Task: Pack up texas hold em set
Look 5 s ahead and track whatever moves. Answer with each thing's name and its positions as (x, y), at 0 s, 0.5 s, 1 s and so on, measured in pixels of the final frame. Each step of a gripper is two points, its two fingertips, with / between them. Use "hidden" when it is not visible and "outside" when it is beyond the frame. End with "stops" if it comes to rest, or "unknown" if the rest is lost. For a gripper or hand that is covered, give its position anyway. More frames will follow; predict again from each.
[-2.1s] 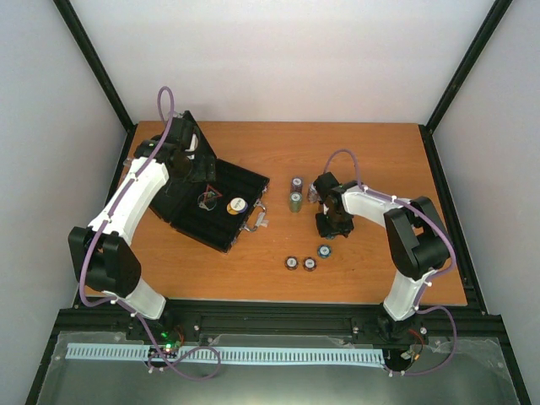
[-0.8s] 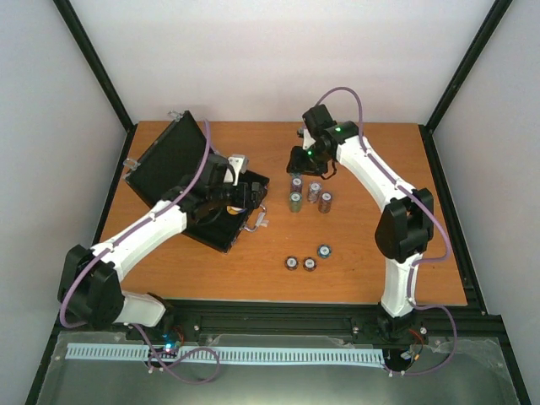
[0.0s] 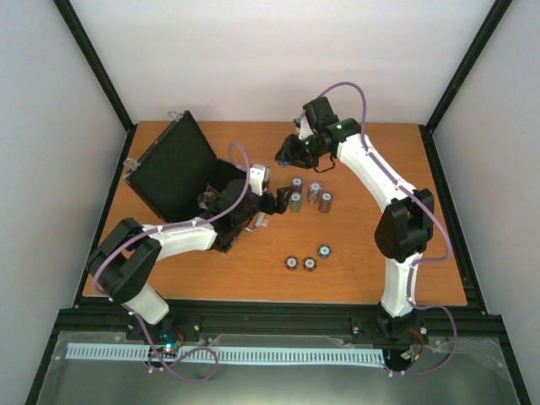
teal poker chip stack: (283, 162) (283, 163) (283, 164) (283, 162) (283, 156) (280, 151) (268, 151) (255, 153) hidden hidden hidden
robot's left gripper: (268, 181)/(293, 188) (268, 169)/(294, 175) (269, 160)/(295, 163) (270, 158)/(291, 160) (284, 153)/(287, 154) (280, 151)/(283, 152) (269, 149)/(273, 150) (245, 156)/(249, 157) (223, 168)/(226, 169) (221, 176)/(224, 177) (214, 180)/(218, 180)
robot's right gripper: (277, 158)/(288, 163) (277, 159)/(288, 164) (278, 161)/(289, 165) (278, 162)/(289, 166) (277, 157)/(288, 160) (274, 152)/(287, 157) (268, 144)/(291, 153) (279, 122)/(303, 133) (292, 147)/(318, 156) (300, 152)/(325, 160) (302, 154)/(327, 163)

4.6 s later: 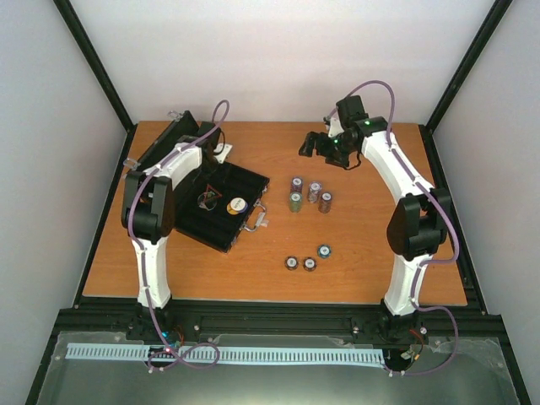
black poker case: (197, 185) (196, 184) (195, 183) (194, 182) (191, 182) (187, 181) stops
robot's left gripper: (219, 179)/(223, 180) (213, 180)/(217, 180) (210, 178)/(214, 178) (209, 176)/(214, 177) (205, 177)/(217, 178) (197, 175)/(211, 177) (191, 173)/(205, 175) (185, 172)/(200, 175) (194, 155)/(211, 156) (220, 140)/(244, 144) (228, 157)/(256, 161)
robot's right gripper: (300, 153)/(326, 162) (302, 155)/(328, 164) (302, 161)/(327, 170) (302, 165)/(327, 174) (302, 165)/(327, 175) (302, 169)/(327, 178) (303, 172)/(327, 182) (303, 173)/(328, 183) (305, 170)/(330, 179) (311, 192)/(341, 193) (320, 246)/(351, 243)

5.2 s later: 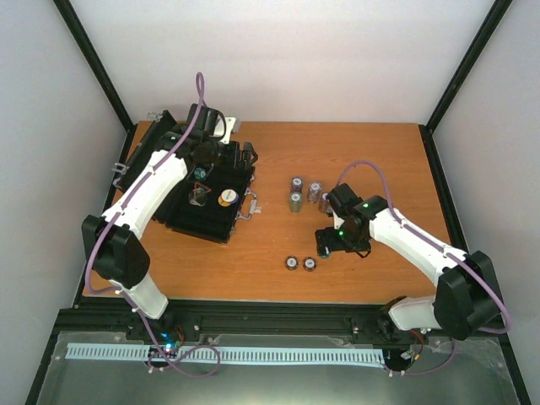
teal poker chip stack: (324, 251) (324, 251) (324, 251) (324, 251) (325, 251) (322, 246) (306, 206) (291, 168) (281, 162) (278, 158) (279, 152)
robot's left gripper: (230, 156)/(257, 158) (230, 156)/(257, 156) (230, 156)/(257, 158) (229, 157)/(257, 159) (228, 158)/(256, 160) (228, 166)/(255, 168) (230, 187)/(254, 190) (247, 192)/(269, 199) (258, 164)/(280, 173) (262, 153)/(285, 161) (271, 148)/(291, 153)
robot's right gripper: (318, 250)/(349, 248) (312, 251)/(339, 249) (313, 253)/(337, 252) (315, 254)/(337, 252) (319, 253)/(331, 252) (316, 250)/(328, 249) (304, 214)/(317, 213) (284, 164)/(296, 167) (274, 159)/(285, 164) (272, 155)/(282, 161) (272, 150)/(282, 155)

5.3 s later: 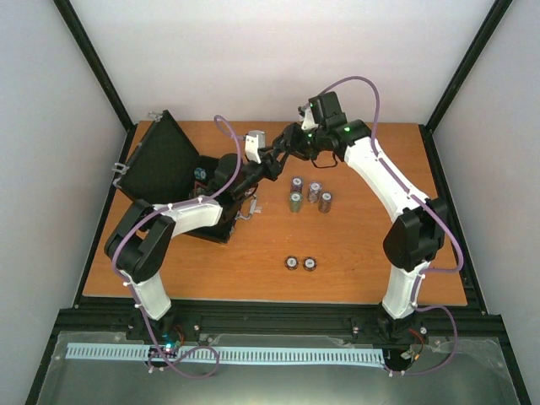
teal poker chip stack: (279, 148) (281, 148) (278, 150) (273, 149) (240, 157) hidden hidden hidden hidden hidden hidden
robot's left gripper: (282, 145)/(288, 147) (284, 145)/(287, 145) (285, 147)/(288, 148) (277, 147)/(281, 148) (239, 159)/(244, 161) (208, 179)/(212, 179) (207, 171)/(211, 171) (207, 176)/(210, 177) stops
robot's right gripper: (274, 145)/(284, 151) (275, 145)/(285, 151) (273, 147)/(287, 154) (266, 140)/(291, 152) (294, 122)/(320, 133) (303, 149)/(332, 157) (304, 155)/(332, 163) (304, 156)/(332, 164) (304, 156)/(332, 164) (303, 158)/(332, 166) (303, 163)/(331, 171)

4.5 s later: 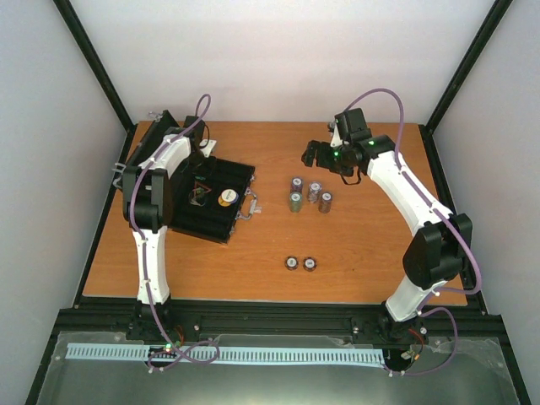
robot's left gripper: (207, 176)/(211, 177) (206, 174)/(210, 174) (208, 176)/(212, 177) (207, 179)/(211, 180) (200, 178)/(212, 181) (200, 178)/(213, 181) (194, 172)/(208, 175) (187, 171)/(201, 175) (186, 154)/(207, 157) (181, 113)/(213, 112) (180, 110)/(209, 102)
robot's right gripper: (303, 159)/(332, 166) (303, 164)/(331, 172) (303, 164)/(331, 172) (303, 165)/(331, 173) (303, 165)/(331, 173) (303, 169)/(331, 177) (302, 170)/(329, 178) (302, 173)/(329, 181) (303, 175)/(332, 181) (299, 196)/(330, 194) (305, 247)/(334, 236)

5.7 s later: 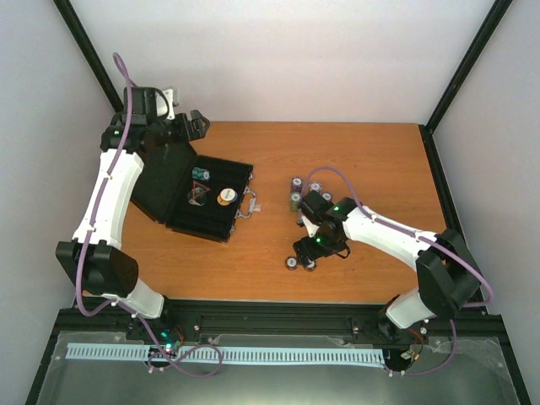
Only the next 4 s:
robot's left gripper: (180, 131)/(209, 123) (179, 137)/(208, 131) (179, 138)/(208, 133) (179, 142)/(208, 137) (180, 145)/(209, 139) (180, 145)/(209, 140) (180, 146)/(209, 141) (180, 146)/(209, 141) (183, 155)/(210, 150)
robot's right gripper: (299, 262)/(325, 252) (300, 267)/(324, 258) (302, 270)/(325, 261) (301, 270)/(321, 262) (298, 270)/(316, 263) (301, 269)/(318, 262) (304, 268)/(317, 263) (304, 267)/(316, 262) (306, 262)/(318, 257)

